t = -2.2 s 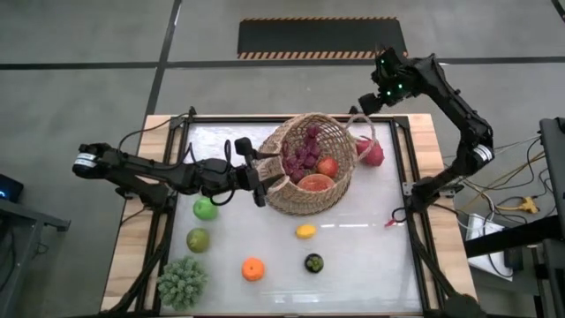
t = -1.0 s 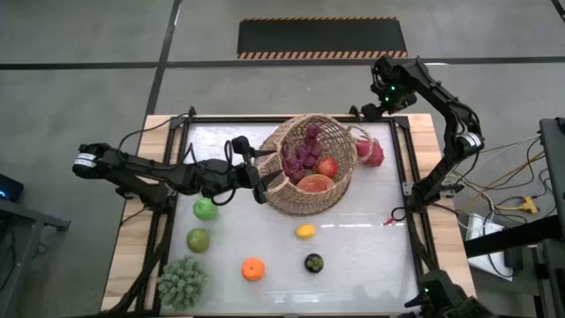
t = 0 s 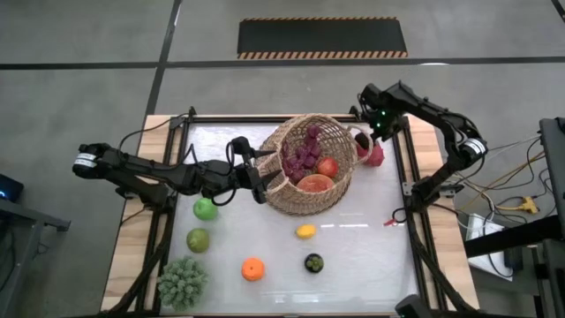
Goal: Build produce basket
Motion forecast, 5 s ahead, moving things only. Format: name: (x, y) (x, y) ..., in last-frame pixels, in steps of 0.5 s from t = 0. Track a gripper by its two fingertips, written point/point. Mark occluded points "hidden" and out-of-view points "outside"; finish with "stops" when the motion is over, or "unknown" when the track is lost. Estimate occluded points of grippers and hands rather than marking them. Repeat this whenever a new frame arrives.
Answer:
pink dragon fruit: (370, 152) (370, 152) (368, 151) (363, 144) (354, 130) (345, 116) (326, 159) (313, 158) stops
robot's left gripper: (276, 151)/(281, 168) (276, 151)/(281, 168) (276, 151)/(281, 168) (276, 151)/(281, 168) (278, 152)/(283, 169) (284, 159)/(288, 179) (291, 164)/(294, 185) (304, 154)/(310, 175) (307, 145)/(314, 162) (311, 155)/(311, 155) (313, 154)/(313, 154)
robot's right gripper: (367, 150)/(380, 143) (363, 157)/(377, 149) (364, 155)/(372, 150) (361, 135)/(370, 130) (364, 92)/(374, 87) (355, 113)/(356, 100) (333, 166)/(330, 152) (318, 167)/(318, 153) (317, 168)/(317, 154) (317, 166)/(318, 150) (329, 158)/(333, 137)

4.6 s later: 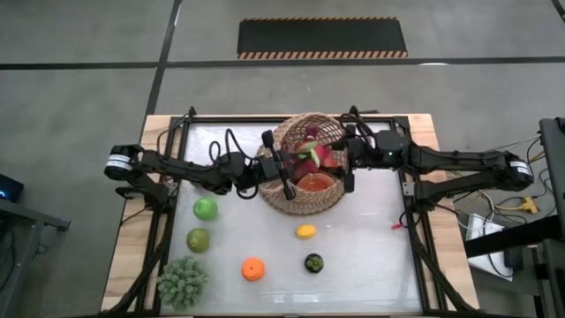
pink dragon fruit: (310, 157) (314, 160) (321, 162) (318, 163) (316, 169) (317, 171) (316, 172) (314, 173) (309, 177) (291, 189) (299, 186)
robot's left gripper: (311, 154)/(311, 155) (315, 153)/(315, 153) (325, 151)/(325, 151) (321, 151)/(321, 151) (317, 152)/(321, 158) (314, 156)/(317, 164) (303, 174)/(304, 183) (287, 191)/(287, 200) (240, 201)/(243, 208) (234, 200)/(237, 207) (240, 186)/(243, 194)
robot's right gripper: (318, 165)/(320, 148) (330, 156)/(335, 136) (334, 154)/(338, 134) (333, 157)/(337, 138) (332, 159)/(336, 140) (323, 164)/(327, 146) (323, 165)/(327, 146) (332, 197)/(330, 174) (336, 207)/(331, 183) stops

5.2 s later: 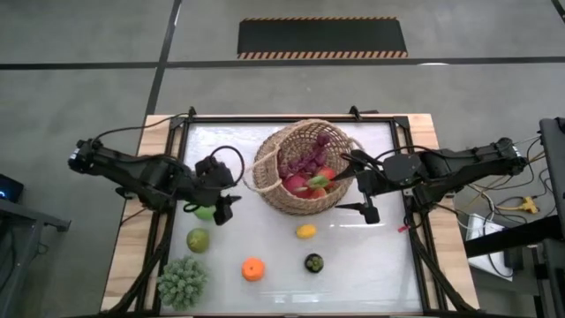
green apple: (205, 208) (205, 208) hidden hidden hidden hidden hidden (212, 206) (211, 205) (212, 204) (219, 201)
robot's left gripper: (237, 186)/(241, 197) (204, 208)/(212, 219) (195, 202)/(204, 213) (196, 204)/(209, 217) (195, 201)/(208, 214) (198, 199)/(211, 211) (202, 200)/(215, 213) (201, 198)/(215, 210) stops

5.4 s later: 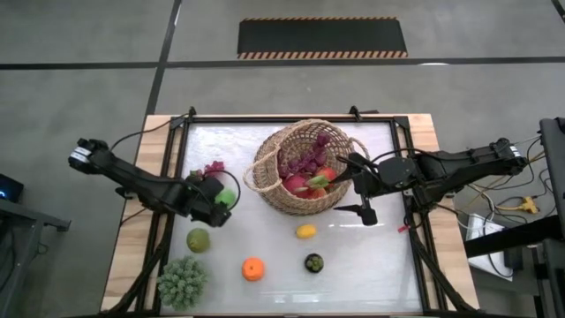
green apple: (224, 199) (258, 200) (267, 195) (265, 190) (268, 192) (269, 192) (270, 190) (271, 189) (275, 186) (313, 173) (334, 161)
robot's left gripper: (215, 193)/(225, 204) (250, 188)/(252, 206) (262, 189)/(264, 209) (255, 185)/(258, 205) (260, 182)/(264, 202) (263, 182)/(266, 202) (263, 180)/(267, 203) (263, 180)/(267, 201) (265, 176)/(271, 196) (266, 172)/(273, 192) (267, 172)/(273, 192)
robot's right gripper: (333, 208)/(329, 185) (319, 210)/(315, 186) (298, 213)/(296, 188) (283, 199)/(285, 173) (278, 202)/(278, 176) (279, 205)/(278, 178) (279, 200)/(278, 183) (279, 201)/(278, 179) (288, 195)/(289, 168) (290, 184)/(294, 159) (315, 170)/(321, 148)

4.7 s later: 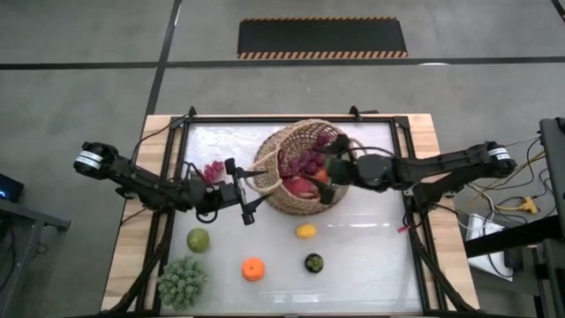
green apple: (335, 166) (333, 158) stops
green pear: (198, 239) (198, 239) (198, 239) (198, 239) (198, 239) hidden hidden hidden (260, 218) (290, 186) (319, 164)
robot's left gripper: (267, 172)/(273, 192) (267, 173)/(273, 192) (267, 173)/(273, 192) (247, 204)/(253, 220) (193, 225)/(203, 240) (189, 237)/(201, 250) (189, 239)/(200, 251) (194, 241)/(199, 247) (235, 230)/(238, 238) (276, 186)/(277, 196) (308, 165)/(309, 174)
robot's right gripper: (301, 173)/(308, 150) (316, 172)/(322, 150) (317, 181)/(320, 158) (325, 199)/(322, 175) (325, 200)/(322, 176) (326, 201)/(323, 178) (326, 201)/(323, 178) (326, 201)/(323, 178) (335, 200)/(332, 178) (345, 203)/(341, 180) (349, 205)/(344, 183)

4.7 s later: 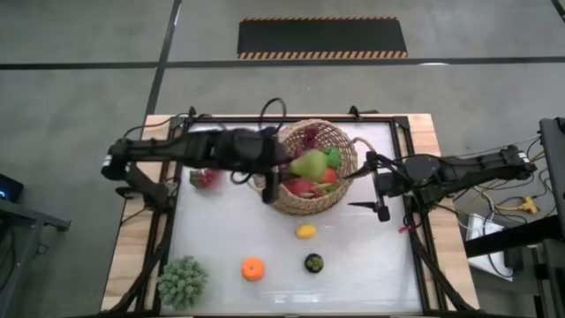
green pear: (309, 165) (326, 163) (312, 156) (312, 161) (312, 166) stops
robot's left gripper: (298, 165)/(299, 175) (315, 161)/(316, 169) (297, 145)/(300, 153) (295, 142)/(299, 152) (296, 171)/(297, 184) (285, 198)/(284, 212) (273, 194)/(274, 208) stops
robot's right gripper: (347, 204)/(343, 181) (349, 205)/(345, 183) (349, 205)/(345, 183) (349, 206)/(344, 183) (345, 206)/(341, 184) (342, 225)/(335, 206) (334, 250)/(329, 232) (336, 271)/(338, 251) (327, 270)/(329, 249) (319, 272)/(321, 252) (316, 274)/(316, 253)

